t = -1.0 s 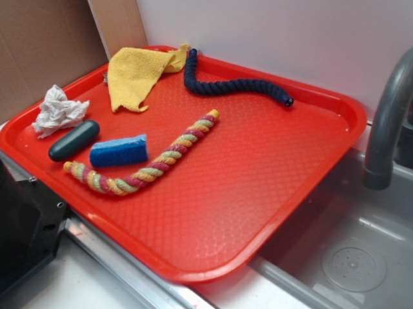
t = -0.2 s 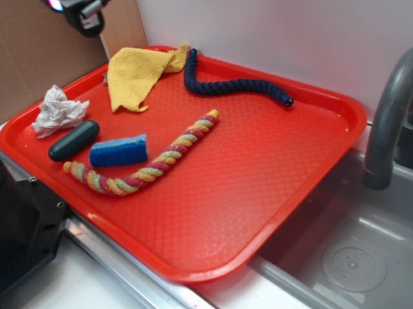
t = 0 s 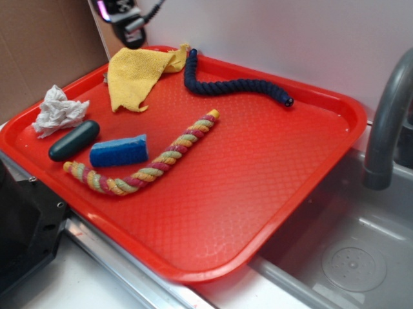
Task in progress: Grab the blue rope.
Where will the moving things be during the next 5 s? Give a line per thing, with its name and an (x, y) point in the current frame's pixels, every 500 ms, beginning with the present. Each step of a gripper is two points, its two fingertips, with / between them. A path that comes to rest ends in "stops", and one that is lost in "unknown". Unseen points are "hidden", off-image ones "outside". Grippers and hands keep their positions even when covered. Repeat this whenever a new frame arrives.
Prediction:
dark blue rope: (228, 85) (228, 85) (228, 85) (228, 85) (227, 85) (223, 88) (223, 89) (223, 89) (221, 89) (213, 83) (157, 43)
black robot gripper: (136, 47)/(130, 30) (153, 53)/(148, 35) (172, 79)/(168, 55) (185, 96)/(183, 68) (197, 113)/(198, 81) (183, 95)/(182, 74) (161, 53)/(157, 37) (180, 99)/(178, 73) (190, 120)/(190, 88) (189, 107)/(189, 86) (146, 57)/(144, 39)

